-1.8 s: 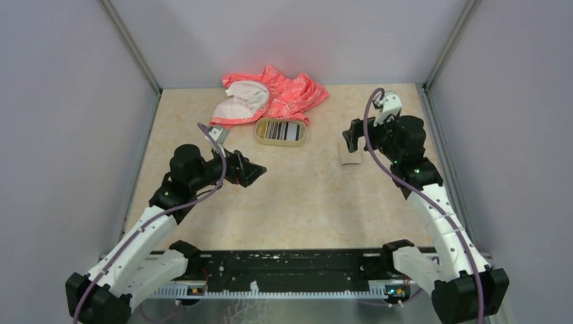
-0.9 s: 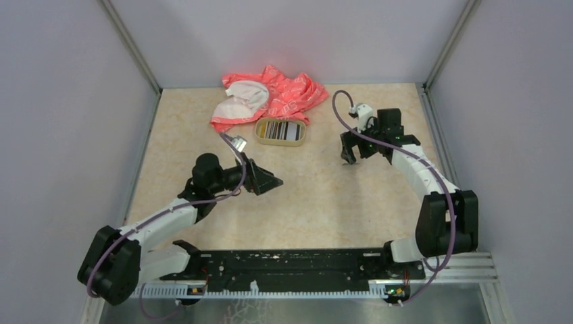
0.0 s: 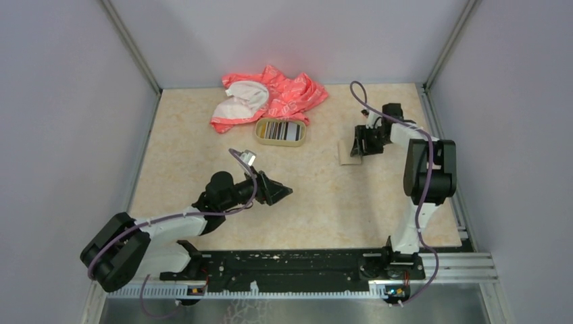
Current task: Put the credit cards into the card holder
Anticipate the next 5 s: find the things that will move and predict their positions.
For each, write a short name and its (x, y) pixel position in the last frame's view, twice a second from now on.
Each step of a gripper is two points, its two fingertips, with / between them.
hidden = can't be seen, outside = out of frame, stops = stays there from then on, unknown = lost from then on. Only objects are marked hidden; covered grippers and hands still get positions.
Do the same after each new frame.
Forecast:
beige card holder: (350, 152) (327, 180) (309, 203) stops
robot's left gripper: (283, 185)/(292, 189) (287, 194)/(296, 198) (280, 200)/(289, 201) (284, 199)/(290, 199) (288, 198)/(295, 198) (293, 202)/(296, 202) (295, 202)/(296, 202) stops
robot's right gripper: (351, 155)/(362, 154) (334, 168)/(338, 166) (315, 200)/(317, 191) (316, 199)/(311, 189) (313, 204)/(308, 195) (310, 204)/(307, 198) (309, 202)/(305, 193) (308, 200)/(307, 198) (310, 200)/(309, 198) (311, 200)/(310, 198) (308, 207)/(306, 198)

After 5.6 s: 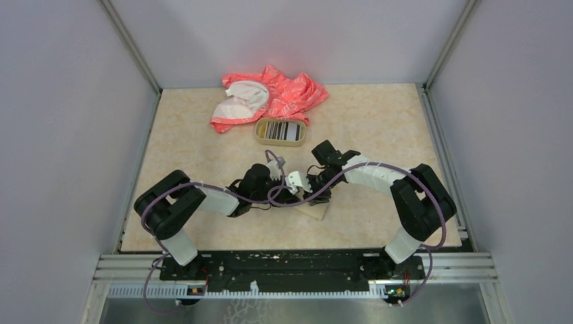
beige card holder: (312, 205) (312, 205) (312, 205) (313, 204) (316, 199) (317, 199) (316, 200) (316, 193) (318, 186) stops
robot's left gripper: (300, 202)/(300, 202) (300, 202)/(300, 202) (300, 202)/(300, 202) (294, 200)/(302, 201) (281, 204)/(291, 205) (292, 209)/(301, 207) (295, 205)/(303, 203) (300, 190)/(301, 190) (300, 179)/(301, 178) (293, 177)/(299, 177) (301, 173)/(305, 174)
robot's right gripper: (310, 204)/(308, 197) (310, 201)/(310, 200) (315, 198)/(315, 198) (316, 192)/(316, 192) (319, 183)/(319, 183) (319, 181)/(319, 181) (319, 181)/(319, 181) (328, 171)/(328, 171) (339, 165)/(339, 165) (341, 171)/(342, 170) (335, 172)/(336, 171)

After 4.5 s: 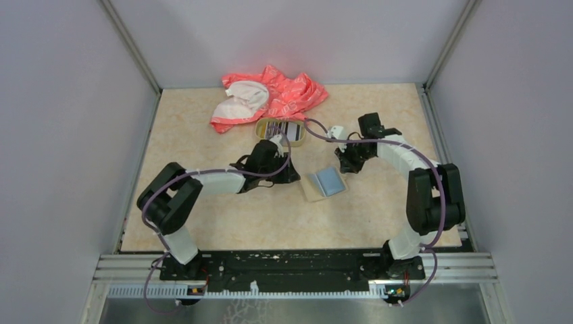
robot's left gripper: (293, 177)/(299, 177) (300, 173)/(305, 174) (307, 184)/(318, 185) (305, 186)/(319, 187) (308, 183)/(321, 184) (311, 184)/(324, 183) (314, 183)/(326, 182) (315, 183)/(324, 183) (310, 183)/(319, 183) (309, 183)/(316, 182) (308, 184)/(312, 184)
robot's right gripper: (341, 171)/(342, 170) (336, 172)/(336, 171) (332, 171)/(332, 170) (330, 172)/(330, 171) (329, 172)/(329, 172) (329, 172)/(329, 172) (329, 173)/(329, 172) (329, 173)/(329, 173) (332, 170)/(332, 170) (334, 168)/(335, 165) (326, 178)/(327, 176)

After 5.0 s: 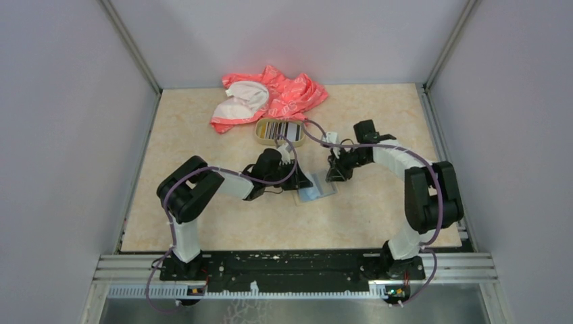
robot's left gripper: (308, 184)/(312, 184) (308, 185)/(312, 185) (309, 185)/(313, 184) (309, 185)/(312, 184) (309, 185)/(313, 185) (308, 186)/(314, 185) (306, 186)/(313, 185) (303, 186)/(309, 185) (297, 188)/(303, 187) (284, 187)/(291, 188) (260, 183)/(275, 186)
robot's right gripper: (326, 180)/(326, 177) (324, 186)/(325, 183) (321, 187)/(322, 184) (323, 183)/(326, 178) (321, 186)/(323, 181) (316, 190)/(318, 186) (309, 194)/(311, 191) (306, 191)/(308, 189) (302, 186)/(304, 184) stops

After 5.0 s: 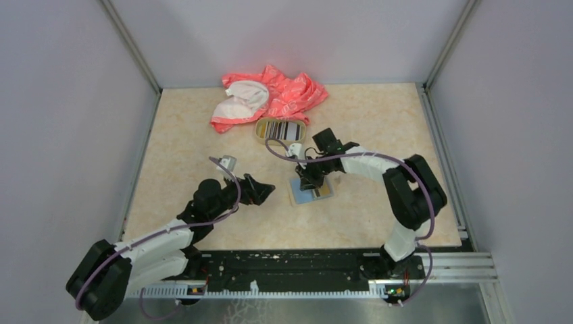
oval tray of cards: (280, 132) (280, 132) (280, 132) (280, 132) (283, 134) (287, 139) (292, 144) (306, 148) stops
gold credit card: (266, 130) (266, 130) (266, 130) (266, 130) (268, 133) (272, 139) (276, 145) (290, 149) stops
robot's left gripper: (258, 183)/(273, 186) (252, 184)/(269, 187) (264, 139)/(282, 141) (269, 142)/(285, 142) (269, 142)/(282, 143) (270, 142)/(283, 143) (271, 143)/(283, 144) (275, 149)/(287, 150) (282, 141)/(295, 139) (291, 143)/(305, 139) (285, 145)/(303, 139)
robot's right gripper: (301, 189)/(301, 188) (302, 182)/(303, 179) (306, 150)/(315, 135) (306, 130)/(316, 127) (301, 128)/(309, 126) (304, 131)/(307, 130) (315, 138)/(317, 138) (327, 139)/(329, 138) (328, 138)/(333, 133) (318, 129)/(326, 121) (319, 140)/(326, 133)

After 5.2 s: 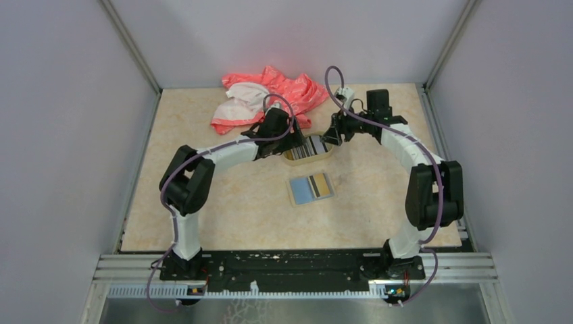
robot's left gripper: (287, 147)/(305, 141) (288, 148)/(306, 141) (291, 148)/(309, 139) (297, 150)/(311, 142) (301, 150)/(314, 141) (303, 149)/(314, 141) (299, 150)/(308, 143) (298, 149)/(303, 145) (298, 149)/(299, 149) (295, 151)/(295, 151) (289, 144)/(289, 144)

